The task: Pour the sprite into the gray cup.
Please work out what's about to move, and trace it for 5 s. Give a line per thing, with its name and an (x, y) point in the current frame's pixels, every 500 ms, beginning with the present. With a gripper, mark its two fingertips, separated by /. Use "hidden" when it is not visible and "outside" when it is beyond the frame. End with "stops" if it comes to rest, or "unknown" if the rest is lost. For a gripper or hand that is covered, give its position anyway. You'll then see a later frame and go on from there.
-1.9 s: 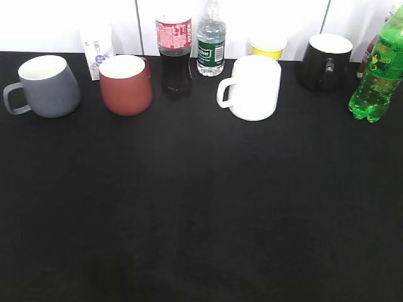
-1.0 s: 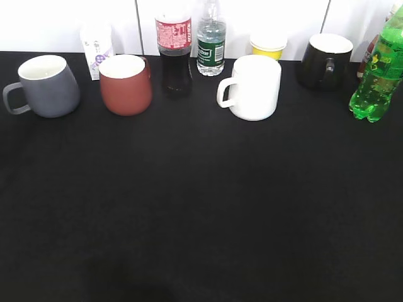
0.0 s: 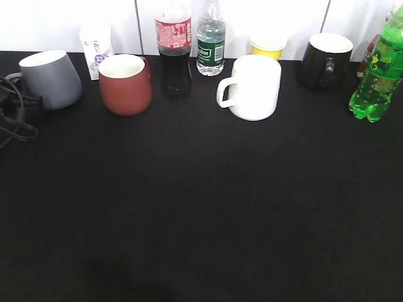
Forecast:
gray mug: (50, 80) (67, 78) (83, 75) (93, 76) (106, 89) (131, 117) (147, 133) (147, 129) stops
green Sprite bottle: (383, 68) (383, 68) (383, 68) (384, 68) (357, 66) (283, 61) (241, 51) (237, 44) (233, 35) (236, 30) (238, 26)
robot's left gripper: (14, 86)/(17, 86) outside (31, 49)/(33, 50) (58, 54)/(61, 55) (62, 58)/(64, 60) (116, 92)/(118, 93) (121, 94)/(123, 96) (122, 89)/(124, 91) stops
robot's right gripper: outside outside outside (366, 79)/outside (367, 34)/(394, 28) (237, 84)/(251, 56) (248, 57)/(253, 23) (249, 42)/(251, 8) (249, 30)/outside (252, 29)/outside (250, 34)/outside

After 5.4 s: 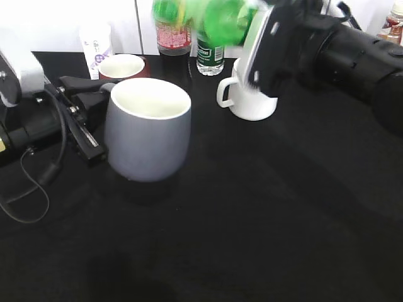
gray mug: (147, 128) (83, 98) (40, 75) (47, 83) stops
green Sprite bottle: (241, 23) (309, 21) (361, 20) (366, 18) (389, 33) (388, 58) (384, 72) stops
robot's left gripper: (122, 88)/(124, 90) (6, 46)/(9, 47) (6, 70)/(9, 70) (13, 79)/(26, 81) outside outside outside outside outside outside outside
robot's right gripper: (245, 35)/outside (271, 13)/(299, 7) (341, 5)/(369, 4) (345, 2)/(373, 3) (372, 35)/(399, 36) (369, 74)/(394, 76) (371, 81)/outside (374, 117)/outside outside outside outside

